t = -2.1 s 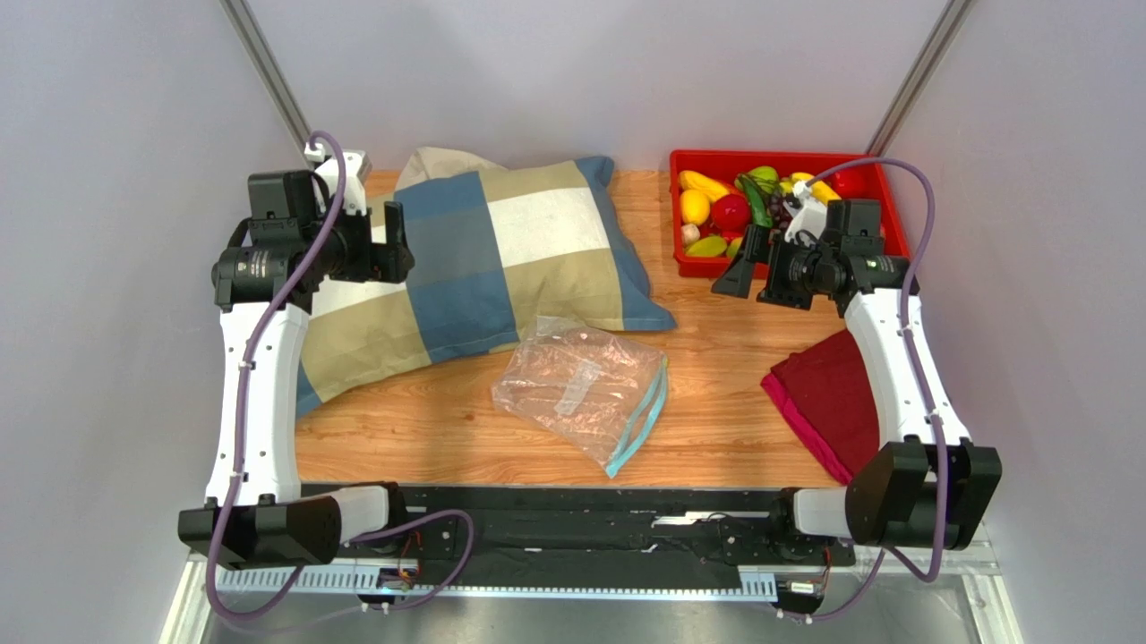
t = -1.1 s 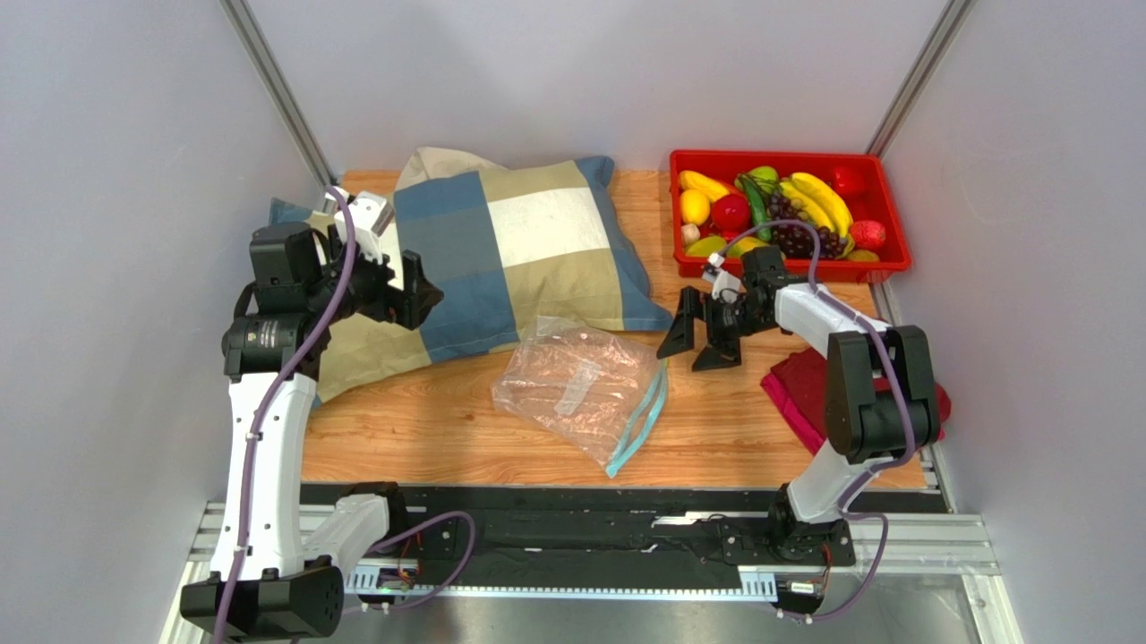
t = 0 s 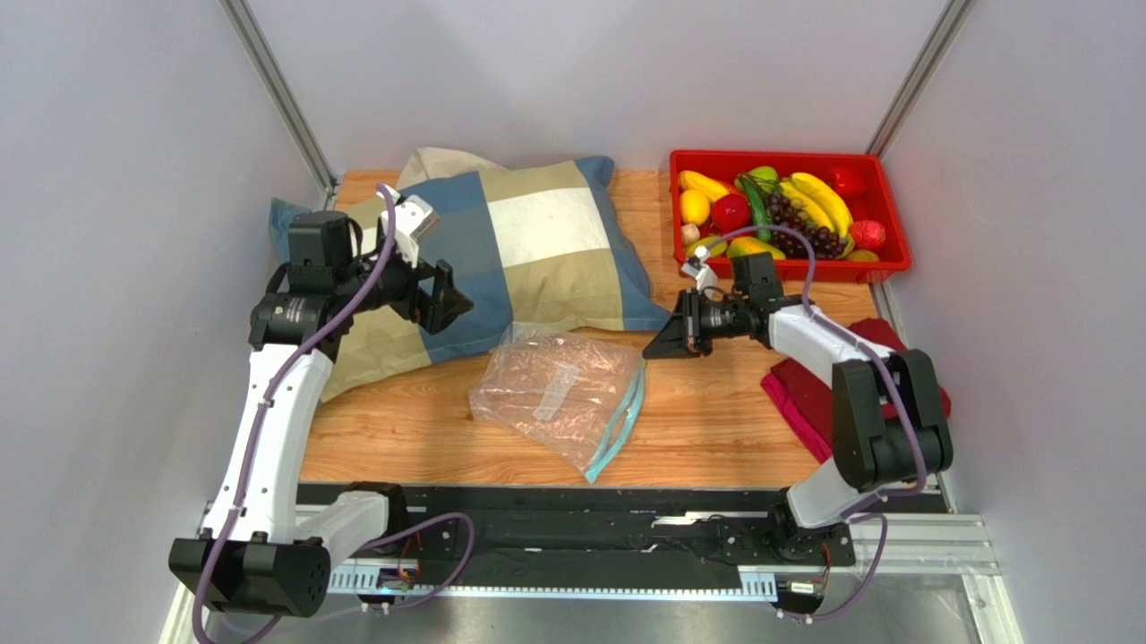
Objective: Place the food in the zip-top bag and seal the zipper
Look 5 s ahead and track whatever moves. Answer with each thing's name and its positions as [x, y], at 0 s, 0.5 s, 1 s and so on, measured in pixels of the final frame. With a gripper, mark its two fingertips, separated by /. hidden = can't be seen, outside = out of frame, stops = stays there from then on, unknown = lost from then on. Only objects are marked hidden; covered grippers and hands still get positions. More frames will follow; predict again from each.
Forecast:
clear zip-top bag with blue zipper: [562, 394] [561, 393] [557, 392] [587, 341] [608, 323] [602, 330] [604, 331] [621, 333] [671, 334] [685, 349] [638, 327]
left gripper: [471, 304]/[448, 265] [482, 315]/[463, 276] [483, 317]/[465, 279] [522, 313]/[507, 279] [606, 308]/[592, 262] [653, 315]/[664, 275] [657, 309]/[668, 286] [652, 303]/[650, 297] [678, 290]/[676, 285] [633, 300]/[637, 294] [622, 286]/[627, 281]
right gripper: [643, 352]/[646, 356] [641, 390]/[655, 401] [629, 381]/[634, 387] [637, 317]/[641, 322] [658, 292]/[662, 298] [662, 289]/[666, 295] [669, 287]/[676, 296] [678, 291]/[699, 306] [689, 306]/[697, 312] [725, 313]/[730, 319] [728, 255]/[753, 264]

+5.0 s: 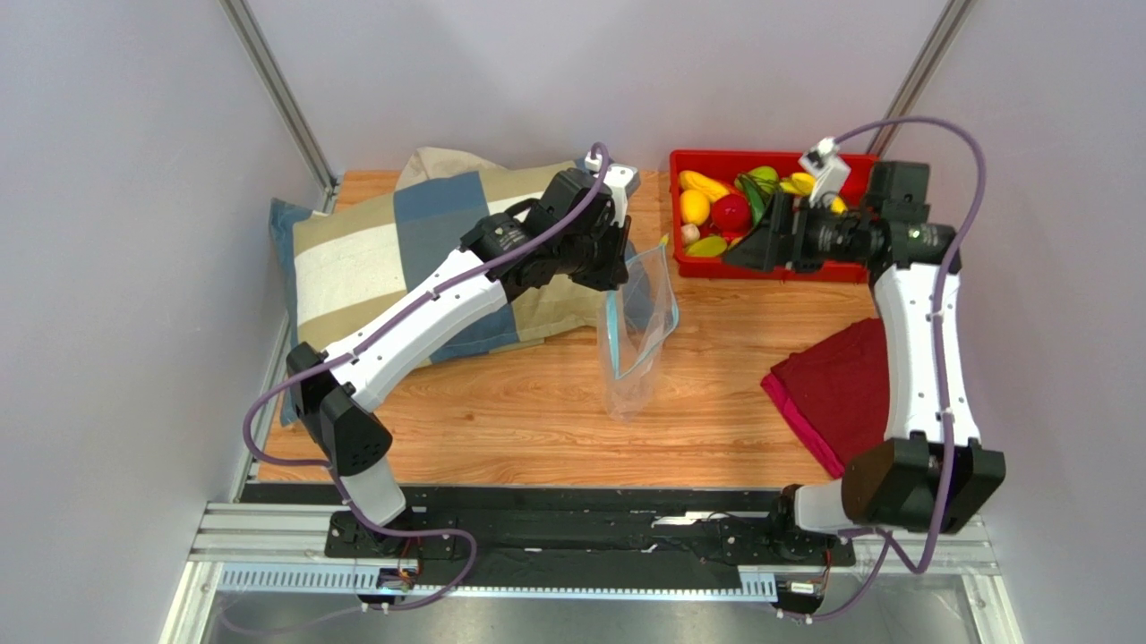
bunch of dark purple grapes: [802, 229] [802, 229] [802, 229] [802, 229] [806, 230] [807, 223] [802, 202] [800, 201] [798, 193] [781, 195] [754, 221]
left gripper: [621, 286]/[627, 281] [630, 284]/[636, 281] [634, 288]/[639, 284] [634, 288]/[639, 284] [634, 288]/[639, 284] [634, 288]/[639, 284] [634, 288]/[639, 284] [634, 288]/[639, 284] [634, 286]/[639, 283] [632, 285]/[638, 281] [645, 286]/[650, 282]
right gripper: [723, 258]/[748, 267] [819, 201]/[841, 208] [810, 230]/[838, 231] [812, 231]/[832, 233] [820, 225]/[831, 228] [822, 212]/[829, 215] [821, 181]/[827, 186] [817, 180]/[822, 185] [817, 166]/[823, 173] [801, 158]/[806, 166] [773, 187]/[778, 192]

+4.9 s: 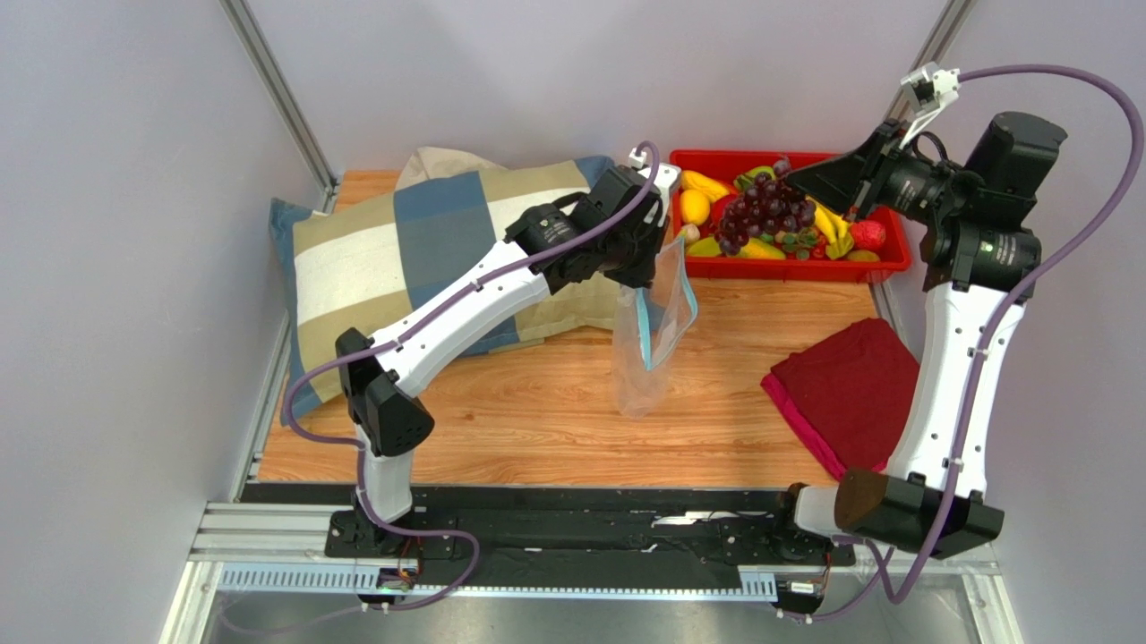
clear zip-top bag with blue zipper: [652, 326] [653, 329] [654, 333] [657, 354] [653, 366] [639, 356] [631, 344] [622, 343] [633, 350] [639, 359] [652, 366]
bunch of dark purple grapes: [766, 211] [719, 252] [684, 288] [680, 314] [681, 361] [678, 404] [675, 418] [662, 419] [687, 387] [694, 332] [672, 272]
left gripper: [645, 286]/[650, 283] [646, 285]/[651, 282] [646, 286]/[652, 283] [653, 296]/[658, 293] [658, 307]/[664, 303] [651, 305]/[656, 302] [643, 302]/[648, 298] stops
right gripper: [786, 177]/[791, 182] [733, 216]/[737, 222] [695, 248]/[699, 254] [686, 282]/[690, 289] [681, 314]/[694, 328] [693, 338]/[720, 358] [698, 366]/[728, 377] [688, 387]/[699, 394] [704, 355]/[710, 360] [719, 303]/[722, 308] [689, 259]/[692, 265]

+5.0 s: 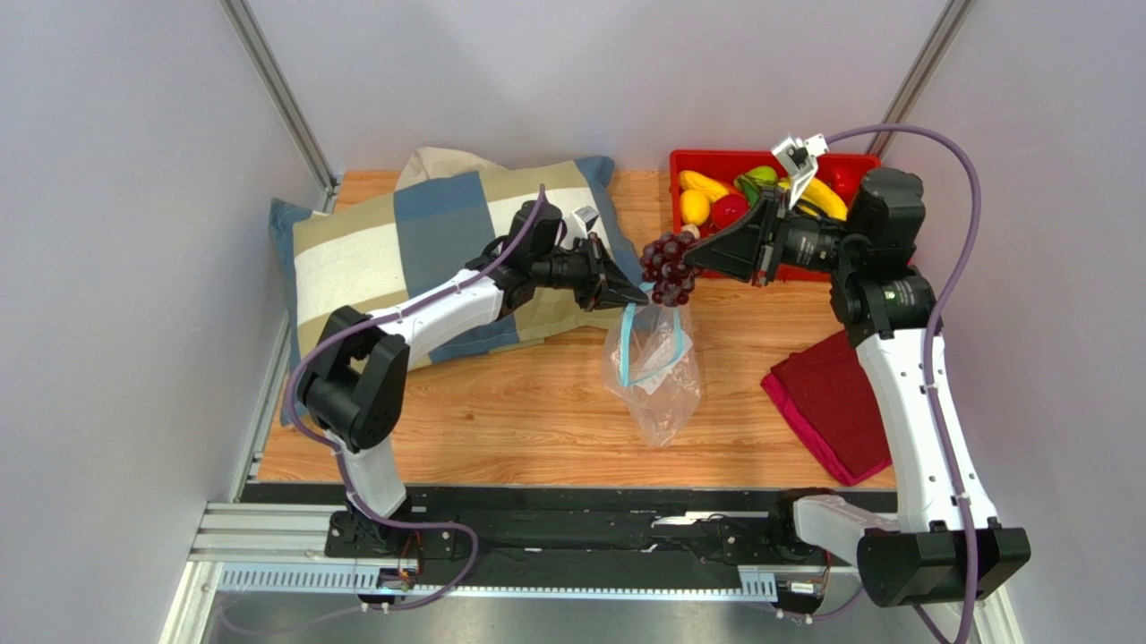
clear zip-top bag with blue zipper: [654, 367] [654, 361] [645, 355] [639, 350] [637, 344] [633, 345] [629, 344] [628, 343] [627, 340] [627, 338] [630, 315]
bunch of dark purple grapes: [670, 267] [650, 316] [646, 335] [635, 338] [627, 331] [621, 329] [607, 341] [603, 347] [602, 349] [598, 347] [598, 318]
left gripper: [643, 304]/[646, 299] [632, 299]/[636, 292] [638, 302]/[641, 296] [625, 303]/[629, 298] [608, 297]/[614, 291] [590, 303]/[597, 297] [584, 308]/[594, 303] [582, 311]/[595, 305] [564, 323]/[586, 317] [547, 335]/[571, 332] [556, 308]/[563, 305]
right gripper: [686, 256]/[689, 261] [657, 290]/[661, 295] [641, 321]/[645, 326] [627, 331]/[633, 337] [619, 327]/[628, 336] [608, 327]/[625, 341] [635, 339]/[660, 350] [637, 353]/[660, 356] [634, 348]/[641, 351] [631, 344]/[636, 347] [640, 316]/[644, 319]

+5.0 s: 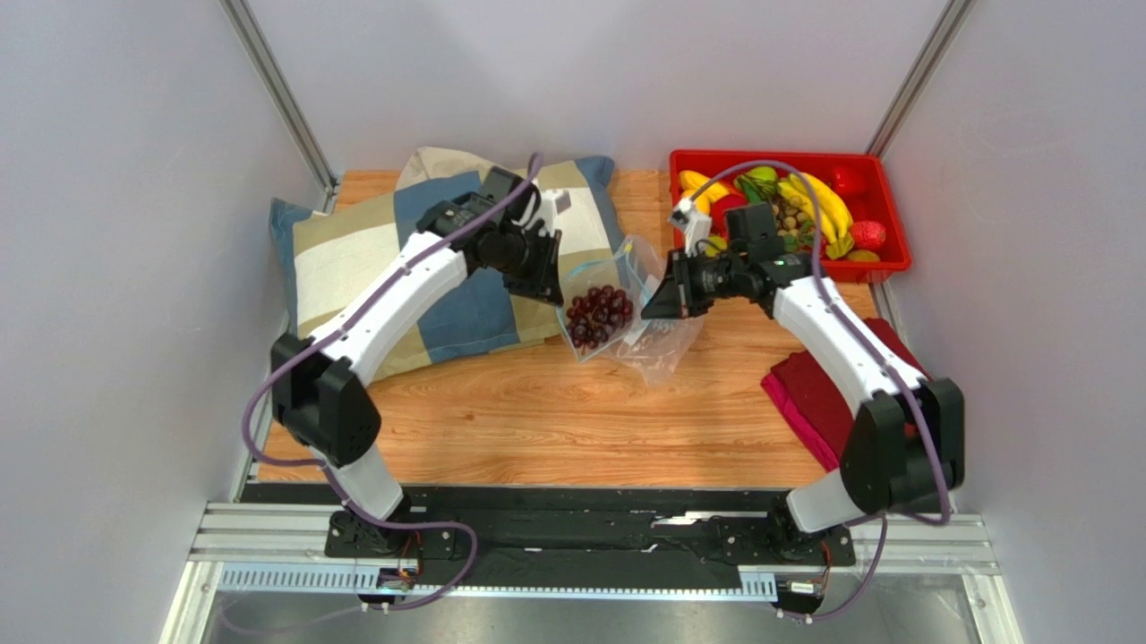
clear zip-top bag with blue zipper: [630, 313] [619, 322] [585, 332] [572, 335] [576, 331] stops
bunch of dark purple grapes: [598, 315] [591, 325] [580, 366] [549, 359] stops
yellow-green mango: hidden [756, 249] hidden hidden [756, 249] [756, 249] [760, 250] [775, 250] [779, 250] [787, 252] [794, 251]
left gripper: [557, 306]/[562, 302] [535, 300]/[540, 297] [545, 298]/[551, 295] [542, 296]/[547, 292] [563, 286]/[567, 282] [574, 281]/[577, 278] stops
right gripper: [641, 313]/[645, 317] [647, 323]/[650, 328] [621, 327]/[626, 330] [640, 327]/[653, 328] [695, 249]/[718, 252] [724, 236]/[752, 233] [734, 248]/[761, 240] [756, 222]/[773, 223] [758, 229]/[783, 223] [762, 252]/[787, 241] [767, 258]/[790, 242]

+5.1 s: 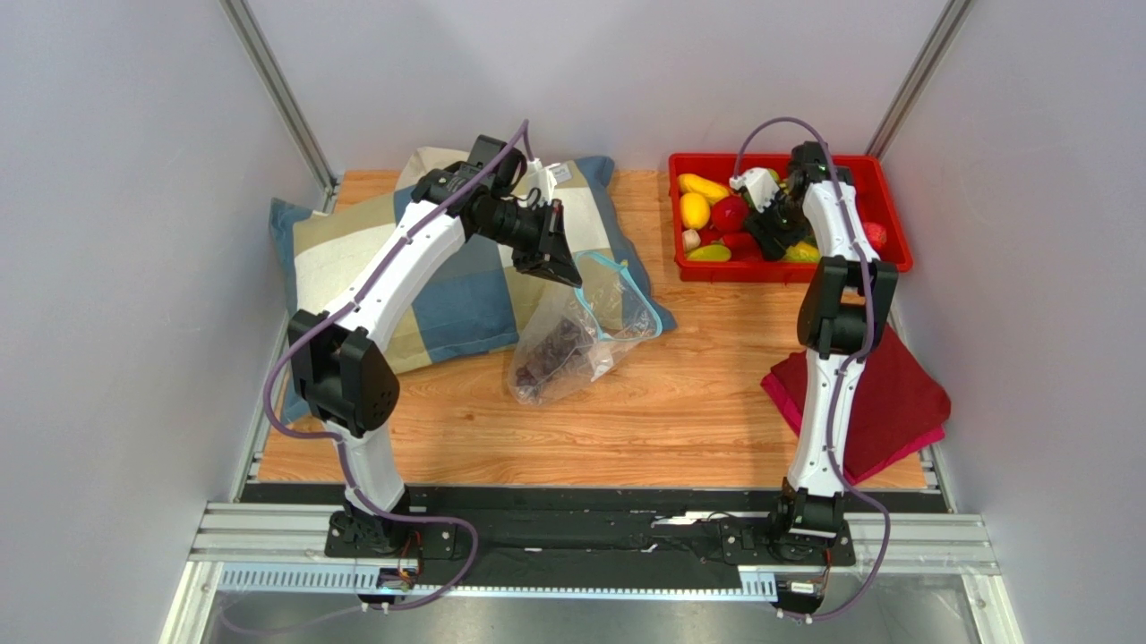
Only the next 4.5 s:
yellow-green mango: [795, 250] [802, 222] [786, 169] [707, 172] [630, 248] [623, 281] [602, 321] [577, 361] [566, 376] [566, 376]
small red fruit with green leaves: hidden hidden hidden hidden [615, 274] [610, 310] [609, 326] hidden [578, 334] [578, 334]
right gripper: [768, 258]/[791, 241] [779, 215]/[808, 204] [768, 143]/[797, 159] [695, 142]/[724, 163] [613, 220]/[640, 230] [603, 252]/[631, 262] [595, 264]/[622, 274] [648, 241]/[676, 245] [711, 215]/[742, 215] [714, 222]/[743, 218]

